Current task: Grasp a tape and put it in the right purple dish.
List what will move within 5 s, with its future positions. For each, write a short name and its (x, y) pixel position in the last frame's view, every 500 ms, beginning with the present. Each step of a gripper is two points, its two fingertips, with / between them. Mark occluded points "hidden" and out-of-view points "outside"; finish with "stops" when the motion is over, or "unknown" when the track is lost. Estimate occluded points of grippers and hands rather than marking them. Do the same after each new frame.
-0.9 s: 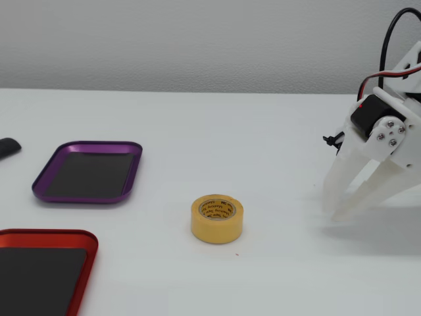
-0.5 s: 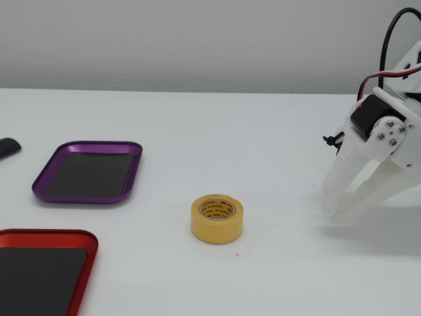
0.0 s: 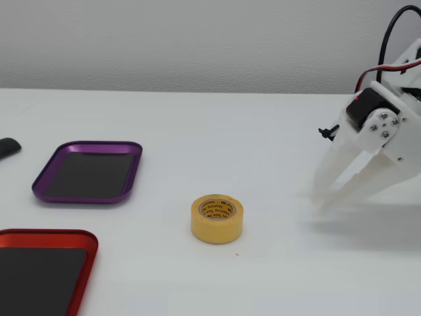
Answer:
yellow tape roll: (217, 219) (217, 219) (217, 219) (221, 219) (236, 222) (236, 221) (242, 221) (242, 221) (242, 221) (237, 217) (231, 212)
white robot gripper: (314, 203)/(318, 209) (305, 180)/(312, 188) (289, 166)/(321, 174) (230, 187)/(276, 189) (217, 222)/(266, 222) (215, 216)/(264, 215) (205, 188)/(258, 186) (214, 197)/(284, 196) (234, 188)/(303, 192) (243, 204)/(304, 207) (240, 204)/(297, 207)

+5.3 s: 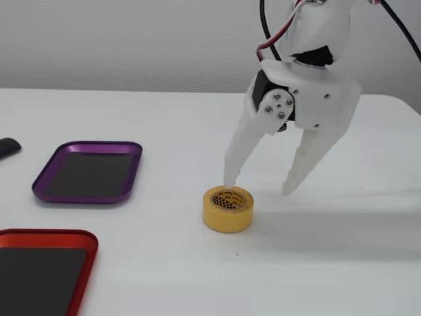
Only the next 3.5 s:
yellow tape roll: (228, 209) (202, 174) (176, 140) (151, 106) (109, 141) (84, 162) stops
white robot gripper: (228, 188)/(285, 194) (206, 162)/(248, 171) (184, 135)/(212, 149) (161, 109)/(176, 126) (121, 124)/(140, 137) (106, 121)/(137, 132) (119, 102)/(166, 114) outside

